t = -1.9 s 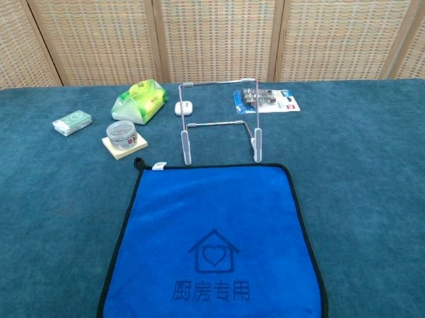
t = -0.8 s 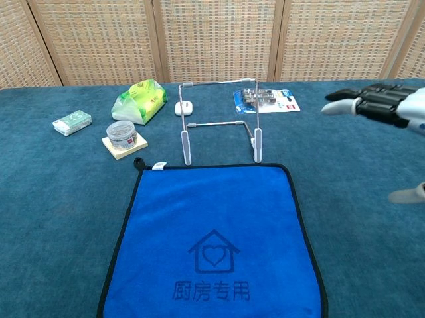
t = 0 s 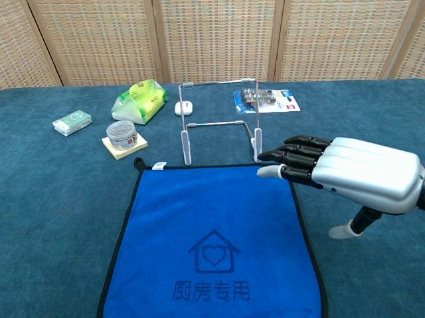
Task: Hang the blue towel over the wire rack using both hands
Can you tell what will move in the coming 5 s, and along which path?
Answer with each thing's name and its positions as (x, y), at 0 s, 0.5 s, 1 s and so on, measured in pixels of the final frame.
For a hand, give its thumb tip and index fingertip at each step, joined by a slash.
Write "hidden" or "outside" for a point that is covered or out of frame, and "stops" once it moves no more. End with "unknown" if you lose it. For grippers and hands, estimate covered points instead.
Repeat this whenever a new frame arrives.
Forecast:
blue towel: (214, 242) (214, 242) (214, 242) (212, 242) (208, 242) (205, 241) (204, 240) (207, 240) (209, 239) (212, 239) (215, 238)
left robot hand: outside outside outside outside outside outside (0, 182)/(28, 95) (82, 216)/(139, 140) (96, 234)/(157, 178) (108, 236)/(167, 183) (120, 235)/(173, 191)
right robot hand: (330, 233)/(258, 173) (319, 232)/(247, 180) (306, 233)/(234, 185) (291, 231)/(218, 185) (274, 224)/(227, 201) (261, 213)/(238, 209) (264, 204)/(244, 204) (274, 203)/(254, 203) (278, 205)/(259, 206) (280, 205)/(262, 206) (284, 204)/(265, 205)

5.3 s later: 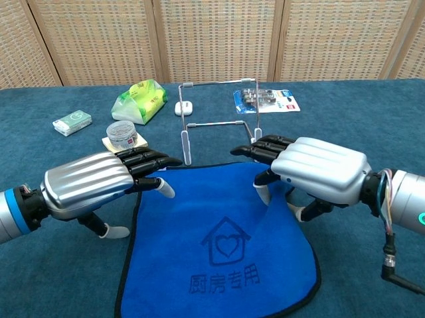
blue towel: (218, 238) (221, 238) (224, 237) (226, 231) (227, 220) (226, 144) (218, 77) (217, 54) (216, 71) (220, 92) (222, 102)
left robot hand: (128, 232)/(173, 196) (136, 228)/(168, 201) (143, 225)/(164, 208) (142, 213)/(150, 202) (138, 196)/(135, 188) (131, 127)/(121, 118) (132, 50)/(119, 36) (139, 32)/(127, 19) (143, 52)/(132, 40) (149, 70)/(139, 61) (150, 79)/(140, 72)
right robot hand: (287, 204)/(268, 204) (290, 203)/(271, 203) (293, 201)/(274, 201) (295, 193)/(275, 191) (295, 178)/(273, 174) (287, 97)/(262, 88) (287, 29)/(264, 19) (282, 7)/(261, 2) (274, 29)/(258, 18) (278, 57)/(263, 48) (283, 73)/(265, 62)

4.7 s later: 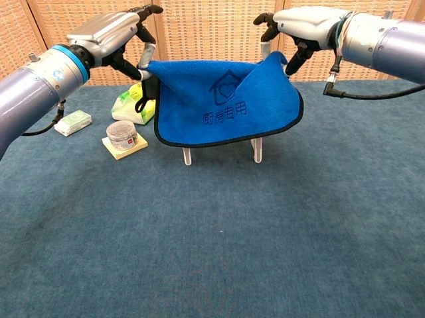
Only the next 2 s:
blue towel: (222, 99) (222, 104) (220, 112) (219, 117) (220, 117)
left robot hand: (151, 75)/(141, 67) (149, 82)/(139, 75) (145, 90)/(139, 79) (136, 95)/(143, 59) (127, 95)/(148, 26)
right robot hand: (282, 69)/(266, 60) (283, 76)/(264, 64) (288, 84)/(262, 46) (295, 87)/(265, 29) (300, 84)/(271, 24)

